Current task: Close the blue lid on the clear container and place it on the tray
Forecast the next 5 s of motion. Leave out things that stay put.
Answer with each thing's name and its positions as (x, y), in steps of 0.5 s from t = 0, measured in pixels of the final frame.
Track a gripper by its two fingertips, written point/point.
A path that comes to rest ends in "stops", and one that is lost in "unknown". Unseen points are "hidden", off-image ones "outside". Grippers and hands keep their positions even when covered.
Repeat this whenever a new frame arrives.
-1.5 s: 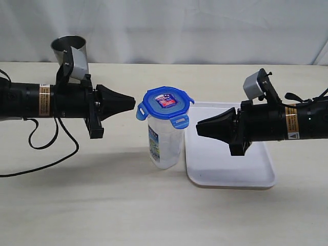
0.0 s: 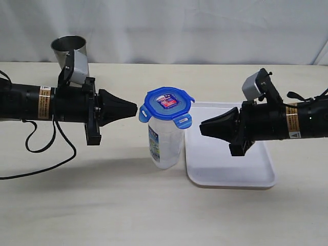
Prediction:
robot's left gripper: (137, 111)/(137, 111) (104, 94)/(104, 94) (106, 131)/(106, 131) (120, 117)/(141, 152) (139, 117)/(158, 150) (151, 120)/(169, 154) (162, 119)/(179, 154) (165, 110)/(182, 144) (165, 111)/(182, 144) (168, 115)/(183, 151) (168, 114)/(183, 150)
robot's right gripper: (200, 129)/(200, 128) (209, 116)/(210, 115) (213, 115)/(213, 114) (213, 118)/(214, 117) (216, 119)/(217, 118) (215, 118)/(216, 117) (209, 114)/(210, 114) stops

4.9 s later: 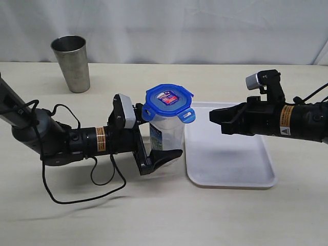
clear plastic container: (167, 132) (167, 132) (167, 132) (167, 132) (167, 132) (167, 132) (167, 132) (168, 132) (168, 132) (147, 124) (139, 135)
blue snap lid: (168, 100) (168, 100) (168, 100) (168, 100) (168, 100) (168, 100) (169, 101) (170, 103) (170, 101) (149, 91) (140, 108)
robot's left gripper: (168, 115)/(183, 151) (166, 112)/(183, 147) (166, 112)/(182, 146) (166, 112)/(183, 146) (172, 110)/(190, 145) (172, 111)/(190, 145) (175, 115)/(187, 140) (175, 116)/(187, 140) (174, 116)/(187, 140) (157, 111)/(167, 133) (151, 126)/(152, 156)
robot's right gripper: (209, 116)/(210, 115) (209, 116)/(210, 115) (209, 116)/(210, 115) (209, 116)/(210, 115) (209, 116)/(210, 116) (209, 116)/(210, 116) (209, 116)/(210, 116) (209, 117)/(210, 116) (209, 117)/(210, 117) (209, 117)/(210, 117) (248, 70)/(250, 70)

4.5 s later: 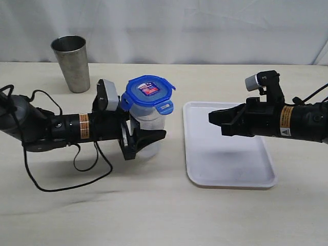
clear plastic container: (147, 124) (139, 135) (136, 139) (136, 138) (133, 136) (134, 135) (135, 136) (134, 135) (131, 131) stops
blue snap lid: (149, 91) (140, 108) (136, 115) (136, 114) (132, 112) (132, 111) (134, 112) (133, 111) (129, 105) (128, 103) (131, 108)
robot's left gripper: (157, 111)/(167, 133) (151, 126)/(152, 156) (151, 126)/(152, 156) (151, 126)/(152, 156) (151, 124)/(152, 154) (148, 122)/(149, 151) (149, 123)/(151, 152) (149, 123)/(151, 152) (146, 118)/(150, 145) (145, 117)/(150, 144) (144, 116)/(149, 142)
robot's right gripper: (209, 117)/(210, 117) (248, 70)/(250, 70) (192, 55)/(206, 56) (153, 101)/(171, 101) (143, 117)/(158, 117) (134, 116)/(154, 113) (142, 94)/(156, 77) (146, 134)/(145, 111) (135, 134)/(131, 112) (135, 130)/(131, 113) (133, 126)/(129, 111)

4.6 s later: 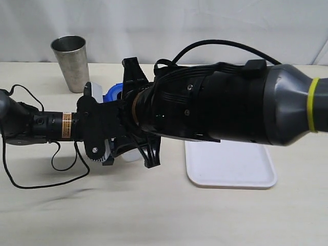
clear plastic container: (130, 129) (132, 130) (133, 130) (134, 130) (134, 131) (133, 132) (131, 133) (129, 134) (129, 136) (131, 129) (135, 120)
blue snap lid: (128, 103) (132, 110) (135, 117) (136, 125) (136, 129) (135, 132) (132, 135) (128, 137) (125, 141) (129, 121) (136, 96)
robot's left gripper: (144, 117)/(149, 143) (144, 116)/(149, 142) (148, 113)/(149, 145) (149, 117)/(149, 149) (150, 118)/(149, 150) (150, 119)/(149, 151) (150, 119)/(149, 151) (150, 119)/(149, 151) (148, 121)/(145, 157) (147, 113)/(151, 141) (145, 107)/(150, 134)
robot's right gripper: (134, 128)/(130, 112) (133, 128)/(129, 109) (145, 130)/(150, 98) (138, 111)/(144, 89) (129, 119)/(135, 100) (133, 115)/(136, 105) (130, 117)/(133, 106) (127, 124)/(131, 115) (125, 136)/(129, 127) (149, 93)/(157, 82) (145, 85)/(147, 83)

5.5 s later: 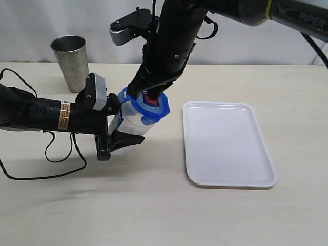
blue snap lid: (149, 101) (151, 104) (152, 104) (152, 103) (153, 104) (155, 106) (156, 107) (156, 109) (157, 111) (158, 113) (160, 117)
robot's left gripper: (141, 112)/(145, 139) (139, 117)/(143, 143) (136, 115)/(142, 140) (136, 115)/(142, 140) (135, 116)/(141, 141) (135, 117)/(141, 142) (137, 116)/(142, 142) (135, 118)/(140, 143) stops
robot's right gripper: (152, 96)/(154, 94) (172, 119)/(173, 117) (161, 92)/(182, 83) (124, 88)/(142, 83) (132, 100)/(144, 93) (126, 103)/(143, 92) (133, 86)/(152, 77) (135, 105)/(148, 98) (138, 104)/(149, 97) (139, 109)/(149, 100) (142, 111)/(151, 102)

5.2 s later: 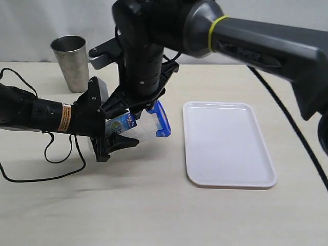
clear plastic container: (132, 128) (129, 129) (126, 130) (126, 131) (129, 131) (132, 132) (146, 117) (150, 110) (159, 111) (172, 96) (204, 97)
blue snap lid: (160, 118) (158, 121) (155, 123) (154, 125) (158, 125) (161, 126) (178, 105) (180, 95) (163, 87) (180, 83) (223, 103)
robot's left gripper: (133, 118)/(139, 143) (129, 119)/(135, 144) (124, 122)/(130, 146) (123, 123)/(129, 147) (122, 122)/(128, 146) (124, 122)/(129, 146) (148, 105)/(152, 133) (153, 96)/(156, 126) (158, 95)/(164, 125) (171, 83)/(179, 115) (205, 75)/(197, 106)
robot's right gripper: (133, 115)/(146, 107) (128, 87)/(145, 81) (144, 111)/(146, 111) (144, 111)/(146, 110) (142, 117)/(144, 116) (142, 105)/(143, 104) (185, 36)/(187, 36) (212, 101)/(213, 101) (189, 90)/(190, 90) (224, 29)/(225, 28) outside

